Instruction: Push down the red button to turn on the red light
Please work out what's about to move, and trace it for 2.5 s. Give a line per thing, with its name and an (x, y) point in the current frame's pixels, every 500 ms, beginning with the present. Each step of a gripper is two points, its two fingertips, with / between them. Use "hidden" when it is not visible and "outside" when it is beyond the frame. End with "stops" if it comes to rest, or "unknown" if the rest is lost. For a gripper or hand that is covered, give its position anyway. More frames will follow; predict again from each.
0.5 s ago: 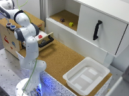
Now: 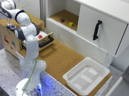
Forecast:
gripper: (10, 21)/(10, 21) (10, 21)/(10, 21) (12, 15)/(12, 16) (18, 16)/(11, 16) (25, 17)/(18, 17) (35, 19)/(28, 19)

